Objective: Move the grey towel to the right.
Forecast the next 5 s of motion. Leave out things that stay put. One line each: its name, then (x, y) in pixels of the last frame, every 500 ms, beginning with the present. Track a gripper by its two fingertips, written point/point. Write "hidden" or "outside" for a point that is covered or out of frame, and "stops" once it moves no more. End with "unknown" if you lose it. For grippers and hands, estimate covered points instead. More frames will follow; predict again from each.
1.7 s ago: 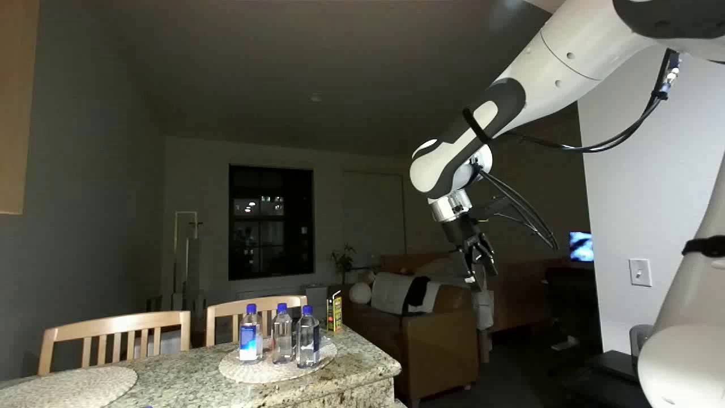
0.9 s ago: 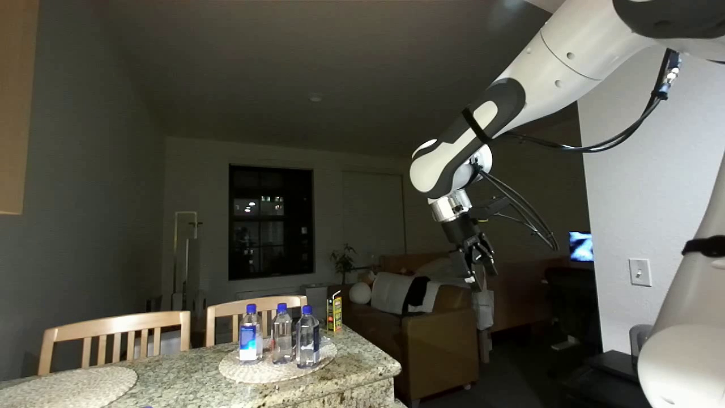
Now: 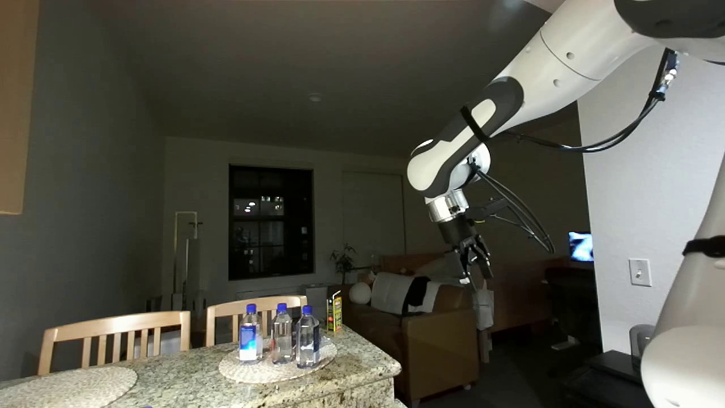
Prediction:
gripper: (489, 278)/(474, 293) (462, 293)/(442, 303) (428, 311)/(408, 322) (404, 340)/(384, 356) (390, 373)/(373, 400) (392, 375)/(374, 401) (359, 401)/outside outside outside outside outside

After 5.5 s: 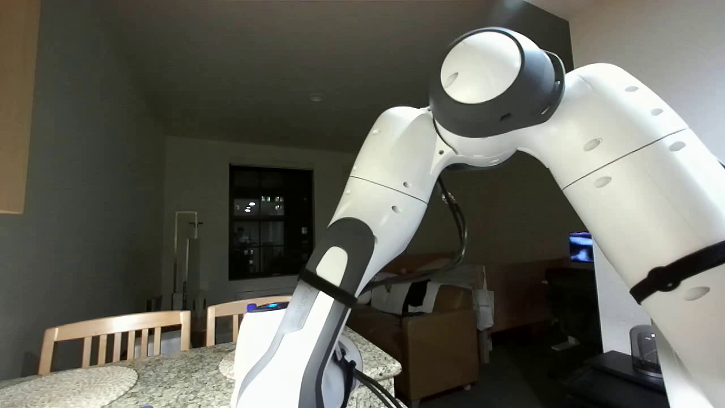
grey towel: hidden hidden hidden (242, 403) (257, 389) (279, 378) (308, 378) (335, 382) (350, 388) (342, 387) (329, 384)
gripper: outside outside outside outside (264, 359)/(261, 361) (294, 340)/(291, 342) (319, 340)/(317, 342) (346, 349)/(343, 350) (363, 368)/(360, 370) (346, 366)/(342, 368) (327, 335)/(324, 337)

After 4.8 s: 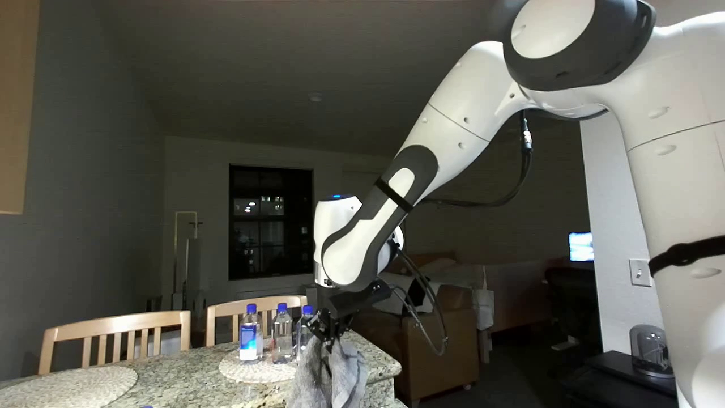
grey towel: (328, 381) (331, 388) (333, 396) (335, 402) (337, 405) (341, 406) (344, 406) (343, 403) (340, 403) (336, 402) (332, 402)
gripper: (335, 349)/(332, 351) (326, 339)/(323, 341) (340, 386)/(336, 388) (345, 403)/(341, 405) outside outside outside outside outside (367, 401)/outside (376, 361)/(343, 380)

